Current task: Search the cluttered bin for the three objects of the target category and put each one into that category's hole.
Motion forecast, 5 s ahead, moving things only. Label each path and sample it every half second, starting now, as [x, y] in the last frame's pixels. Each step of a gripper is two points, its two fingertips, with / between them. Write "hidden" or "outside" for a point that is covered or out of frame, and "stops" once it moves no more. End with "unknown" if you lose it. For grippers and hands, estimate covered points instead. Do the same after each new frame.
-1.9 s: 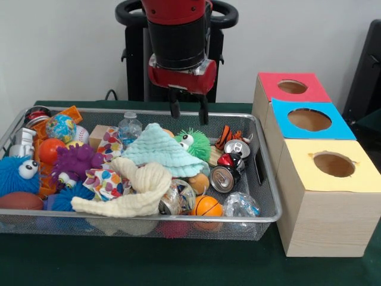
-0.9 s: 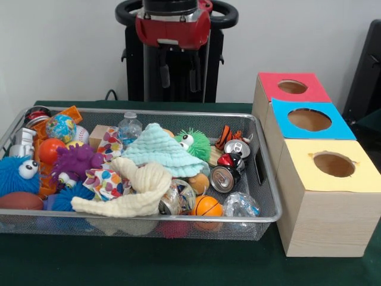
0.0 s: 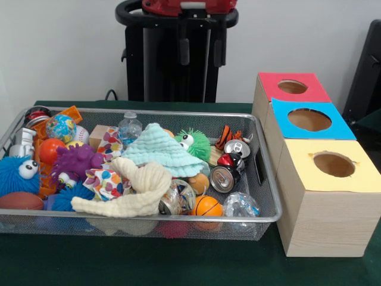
gripper: [209, 64]/[182, 62] [237, 69]/[208, 69] [244, 81]/[217, 80] [235, 89]/[209, 87] [222, 102]/[197, 101] [220, 121]/[196, 119] [229, 137]/[206, 134] [231, 139]/[209, 137] [231, 125]/[210, 123] [237, 113]/[217, 111] [246, 117]/[226, 116]

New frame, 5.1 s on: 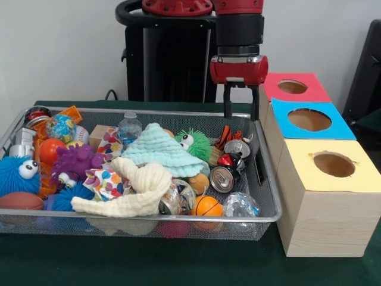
gripper: [247, 118]/[228, 116] [249, 118]/[230, 116] [242, 124]/[224, 122] [232, 131]/[215, 129] [224, 137]/[207, 135] [223, 137]/[206, 135] [232, 136]/[215, 135] [242, 136]/[225, 136] [241, 137]/[224, 136] [239, 140]/[222, 140] [238, 143]/[223, 142]

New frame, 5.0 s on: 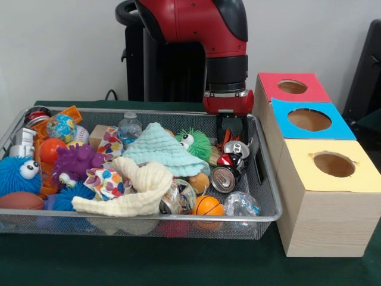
orange striped tiger plush: [232, 141] [233, 144] [235, 138] [241, 111] [246, 70] [249, 57] [268, 55] [289, 57] [299, 64] [296, 66] [299, 50]
gripper: [239, 143]/[222, 142] [231, 142]/[231, 142] [231, 142]/[231, 142] [236, 112]/[236, 112] [240, 69]/[240, 69] [242, 51]/[241, 51] [257, 48]/[257, 48] [282, 49]/[282, 49] [294, 56]/[294, 56] [291, 60]/[290, 60] [292, 48]/[292, 48]

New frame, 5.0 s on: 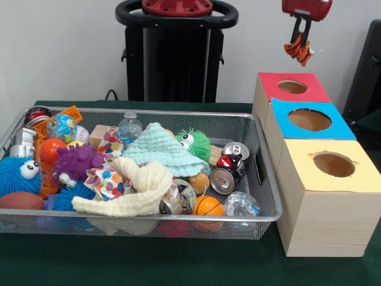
orange striped tiger plush: [299, 50] [293, 45] [290, 51] [296, 56] [301, 63] [299, 69] [293, 68] [287, 69] [285, 71] stops
gripper: [293, 44]/[293, 44] [288, 38]/[288, 38] [285, 41]/[284, 41] [291, 46]/[290, 46] [296, 53]/[296, 53] [294, 59]/[294, 58] [289, 57]/[289, 57] [283, 58]/[283, 58] [279, 60]/[279, 60] stops

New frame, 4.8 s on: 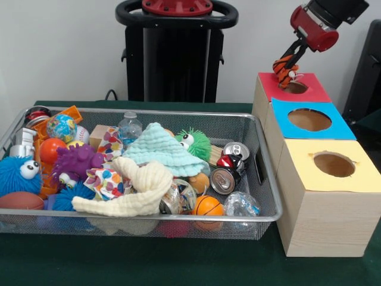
orange striped tiger plush: [286, 71] [288, 73] [291, 76] [295, 83] [295, 88] hidden hidden hidden hidden hidden hidden
gripper: [280, 61]/[280, 60] [284, 62]/[284, 62] [286, 64]/[286, 64] [292, 71]/[292, 71] [296, 82]/[296, 82] [294, 90]/[286, 80] [294, 88]/[285, 78] [301, 75]/[291, 65] [326, 40]/[314, 34] [305, 8]/[294, 4] [246, 12]/[239, 9]

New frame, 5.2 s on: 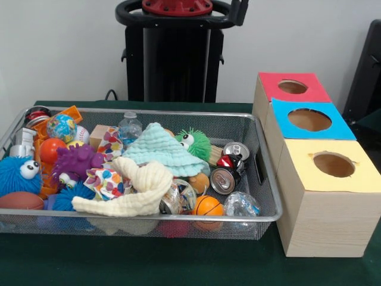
gripper: [233, 21]/[227, 17] [244, 29]/[235, 25] [246, 38]/[235, 34] [215, 51]/[205, 48] [191, 55]/[183, 53] [189, 60]/[179, 58] [197, 76]/[185, 73] [220, 104]/[206, 100] [205, 132]/[192, 127] [203, 153]/[190, 148] [198, 165]/[185, 160]

